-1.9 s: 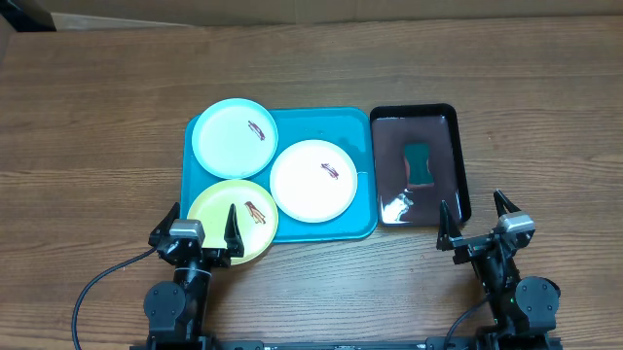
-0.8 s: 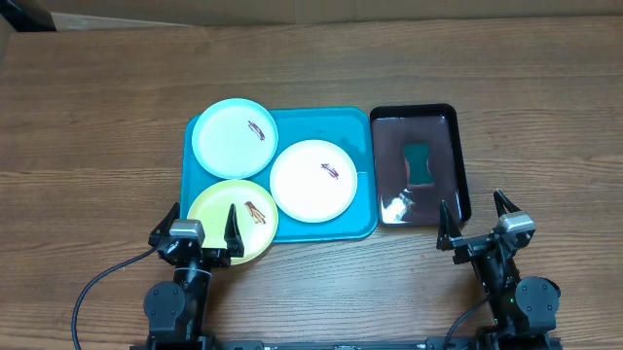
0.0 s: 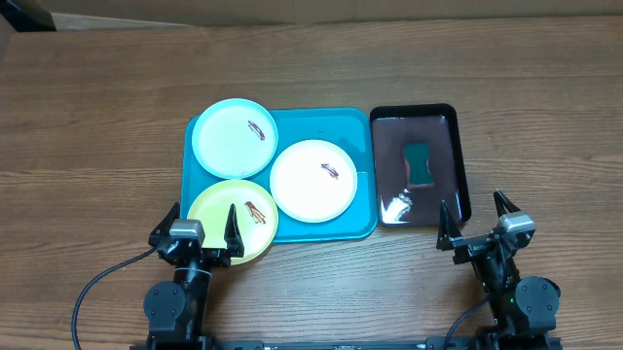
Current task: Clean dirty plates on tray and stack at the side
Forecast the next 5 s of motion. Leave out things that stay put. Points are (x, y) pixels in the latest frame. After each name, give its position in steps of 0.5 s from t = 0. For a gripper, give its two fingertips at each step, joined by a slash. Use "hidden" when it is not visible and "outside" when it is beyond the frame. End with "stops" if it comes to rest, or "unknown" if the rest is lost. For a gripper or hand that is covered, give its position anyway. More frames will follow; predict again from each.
robot's left gripper: (180, 204)/(231, 206) (180, 204)/(231, 206) (180, 204)/(231, 206) (180, 204)/(231, 206) (180, 204)/(231, 206) (180, 204)/(231, 206) (202, 206)/(252, 219) (185, 191)/(241, 197) (239, 172)/(240, 172) (259, 184)/(274, 181) (261, 186)/(276, 184)
robot's right gripper: (443, 203)/(494, 193) (443, 203)/(494, 193) (443, 203)/(494, 193) (443, 203)/(494, 193) (443, 203)/(494, 193) (443, 203)/(494, 192) (429, 213)/(476, 193) (446, 178)/(499, 164) (427, 149)/(459, 153) (416, 157)/(447, 159) (407, 165)/(432, 164)

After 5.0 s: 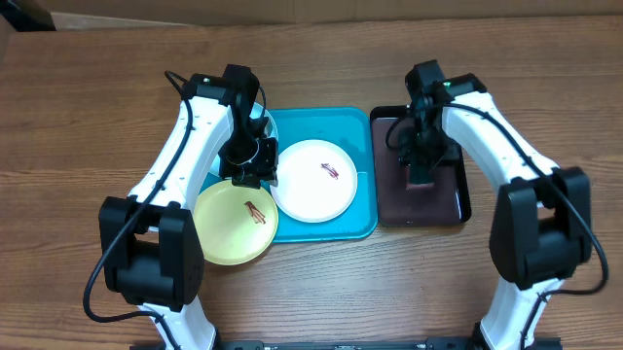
green sponge: (419, 164) (419, 164) (419, 165) (418, 167) (417, 167) (418, 167) (419, 168) (420, 168) (424, 150) stops
robot's left gripper: (261, 186)/(276, 184) (261, 185)/(276, 183) (259, 186)/(278, 183) (258, 187)/(278, 184) (258, 187)/(278, 184) (258, 187)/(279, 184) (259, 187)/(280, 184) (258, 187)/(281, 184) (261, 185)/(286, 182) (269, 178)/(291, 177) (267, 185)/(279, 184)
robot's right gripper: (407, 165)/(432, 164) (409, 177)/(430, 176) (421, 181)/(421, 181) (411, 170)/(423, 170) (396, 155)/(428, 155) (399, 158)/(436, 157) (410, 165)/(428, 165) (416, 172)/(418, 171) (425, 148)/(425, 148) stops

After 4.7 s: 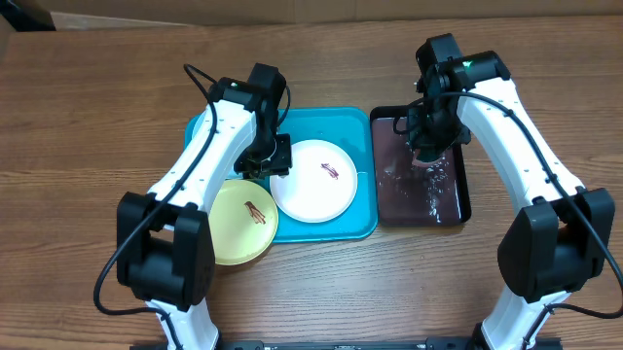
green sponge: (427, 147) (427, 147) (427, 147) (427, 148) (427, 150) (426, 158) (426, 162) (421, 162) (414, 149) (364, 151) (350, 157)
robot's left gripper: (266, 177)/(283, 176) (268, 186)/(280, 185) (268, 188)/(276, 187) (267, 187)/(274, 186) (272, 181)/(272, 181) (272, 180)/(280, 179) (278, 177)/(279, 176) (277, 175)/(281, 175) (279, 176)/(279, 176) stops
robot's right gripper: (426, 146)/(426, 146) (425, 146)/(427, 146) (425, 147)/(428, 147) (425, 147)/(428, 147) (425, 147)/(427, 146) (424, 158)/(425, 158) (425, 163)/(426, 163) (417, 164)/(418, 164) (414, 150)/(414, 150) (360, 146)/(360, 146) (349, 157)/(350, 156)

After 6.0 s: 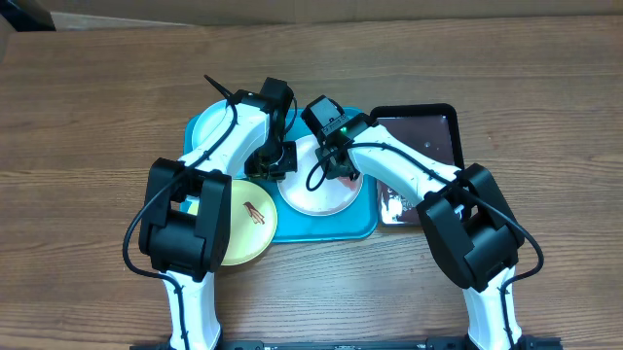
green sponge: (344, 169) (343, 168) (343, 168) (342, 167) (340, 165) (331, 166) (326, 164) (327, 161) (320, 173) (316, 181) (314, 182)
robot's right gripper: (346, 161)/(346, 161) (343, 162)/(344, 162) (341, 165)/(342, 165) (339, 166)/(339, 166) (336, 163)/(336, 163) (326, 163)/(326, 162) (315, 186)/(315, 186) (324, 163)/(324, 163) (318, 179)/(319, 179) (314, 189)/(315, 189) (310, 192)/(310, 192)

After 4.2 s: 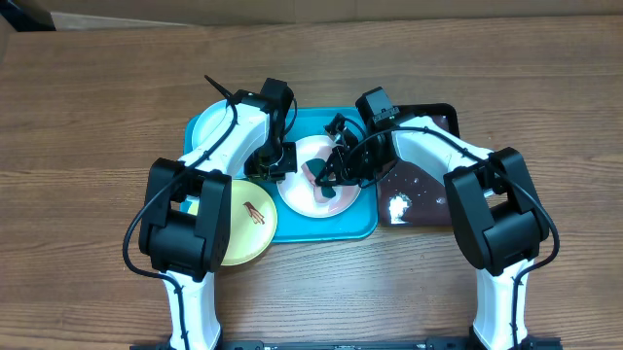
green sponge: (319, 180) (314, 182) (318, 180) (325, 162) (373, 152) (421, 159) (423, 169) (423, 169) (423, 169) stops
robot's right gripper: (319, 185)/(319, 185) (312, 187)/(312, 187) (311, 192)/(311, 192) (331, 169)/(331, 169) (369, 146)/(369, 146) (422, 159)/(423, 159) (415, 158)/(415, 158) (395, 170)/(395, 170) (380, 179)/(380, 179) (383, 177)/(383, 177) (430, 127)/(444, 130)

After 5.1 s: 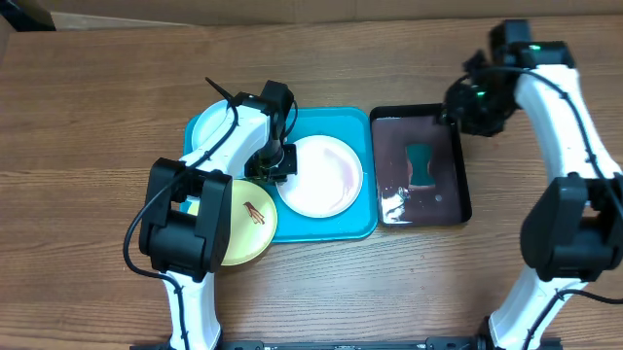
white plate: (319, 177) (310, 158) (327, 130) (361, 110) (395, 108) (416, 96) (419, 89) (428, 93) (406, 109) (293, 93) (142, 109)
robot's left gripper: (278, 183)/(281, 183) (272, 172)/(272, 172) (274, 126)/(275, 126) (327, 103)/(327, 103) (358, 98)/(358, 98) (383, 83)/(384, 83) (387, 78)/(387, 78) (393, 82)/(393, 82) (367, 98)/(367, 98) (246, 105)/(246, 104) (97, 136)/(97, 135)
robot's right gripper: (439, 122)/(466, 130) (482, 116)/(521, 137) stops

